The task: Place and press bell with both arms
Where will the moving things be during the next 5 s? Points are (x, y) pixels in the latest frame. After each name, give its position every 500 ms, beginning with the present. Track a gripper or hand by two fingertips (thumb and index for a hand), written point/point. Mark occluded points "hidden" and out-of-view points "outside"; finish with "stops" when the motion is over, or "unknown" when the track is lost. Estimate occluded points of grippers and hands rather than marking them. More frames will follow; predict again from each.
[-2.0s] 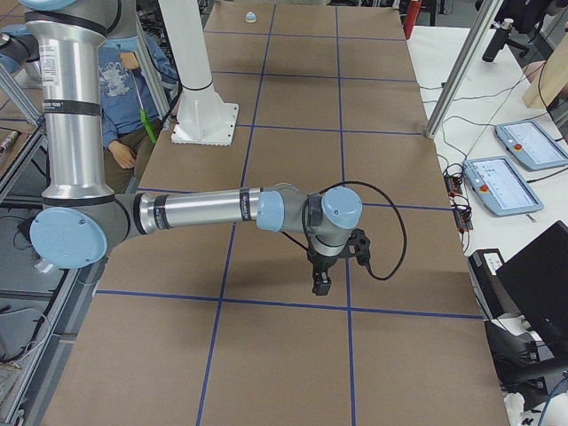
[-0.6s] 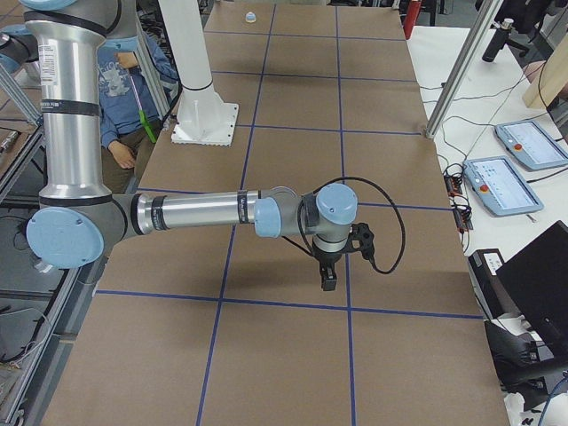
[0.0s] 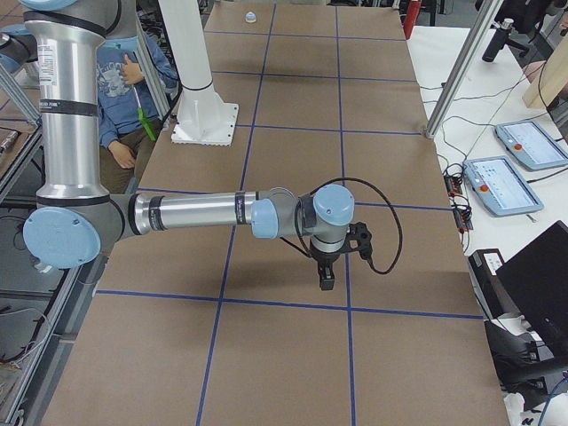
hand on the left: (135, 157)/(134, 165) (135, 157)/(134, 165) (135, 157)/(134, 165) (136, 154)/(135, 161) (138, 147)/(137, 154) (143, 136)/(146, 144) (145, 133)/(149, 140) stops
robot's left gripper: outside outside outside/(273, 4) (257, 2)/(258, 9) (248, 5)/(249, 11) (251, 6)/(250, 12) (252, 8)/(250, 15) (250, 9)/(248, 16) (250, 10)/(247, 17) (251, 11)/(248, 18) (252, 15)/(250, 21)
robot's right gripper: (319, 255)/(324, 284) (320, 254)/(325, 283) (321, 249)/(328, 278) (319, 245)/(327, 274) (317, 243)/(325, 271) (316, 241)/(324, 269) (315, 241)/(323, 269) (314, 240)/(322, 268) stops

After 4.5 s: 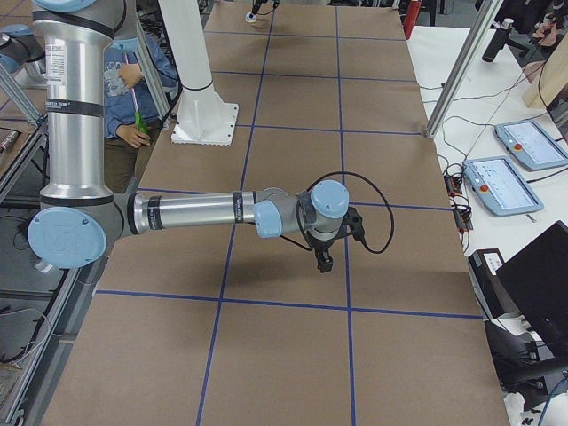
small blue and white bell: (250, 17) (250, 17) (250, 17) (250, 17) (250, 17) (250, 17) (265, 20) (280, 23) (292, 36) (301, 64) (310, 92)
robot's left gripper: (251, 11)/(248, 18) (252, 15)/(250, 21) (251, 15)/(249, 22) (250, 16)/(248, 22) (249, 16)/(248, 22) (249, 17)/(248, 22) (253, 19)/(251, 23) (268, 19)/(266, 24) (296, 30)/(294, 35) (309, 58)/(307, 64) (315, 90)/(315, 98)

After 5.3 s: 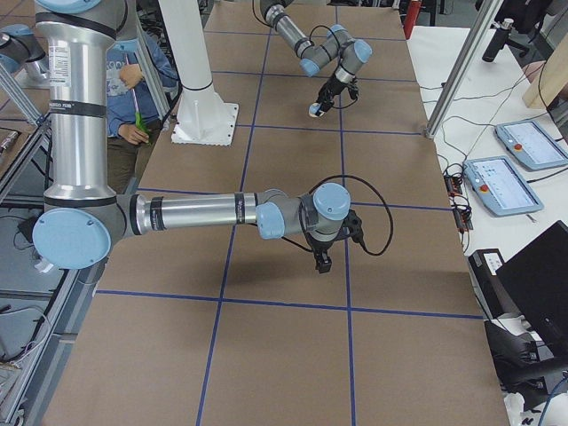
small blue and white bell: (316, 110) (310, 118) (307, 121) (306, 123) (305, 125) stops
robot's left gripper: (314, 107)/(315, 115) (307, 116)/(309, 125) (304, 118)/(306, 127) (303, 118)/(305, 128) (302, 121)/(303, 131) (302, 120)/(304, 131) (306, 115)/(309, 127) (309, 96)/(312, 106) (308, 68)/(310, 75) (310, 46)/(311, 52) (311, 30)/(311, 36)
robot's right gripper: (311, 239)/(319, 266) (310, 242)/(318, 269) (310, 243)/(318, 270) (310, 243)/(318, 270) (311, 244)/(319, 271) (312, 245)/(319, 271) (318, 237)/(326, 263) (327, 203)/(334, 227) (326, 155)/(328, 175) (309, 122)/(308, 138) (302, 118)/(301, 123)

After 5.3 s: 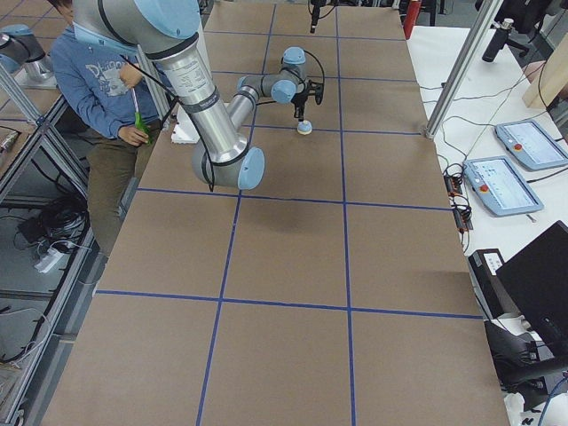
robot's left gripper: (311, 28)/(310, 34) (311, 28)/(310, 34) (311, 28)/(310, 34) (311, 28)/(310, 34) (311, 28)/(310, 34) (314, 18)/(310, 23) (318, 0)/(313, 5) outside/(313, 1) stops
robot's right gripper: (300, 121)/(300, 121) (301, 121)/(301, 121) (304, 122)/(304, 122) (304, 116)/(304, 116) (309, 124)/(309, 124) (312, 149)/(311, 158) (310, 192)/(312, 216) (295, 241)/(300, 270) (292, 245)/(297, 274) (298, 248)/(307, 276) (306, 245)/(315, 273)

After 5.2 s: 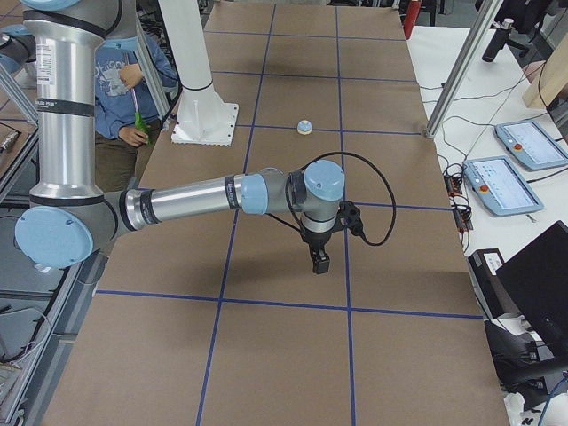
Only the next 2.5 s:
robot's right gripper: (308, 241)/(318, 269) (312, 232)/(322, 261) (319, 225)/(330, 253) stops

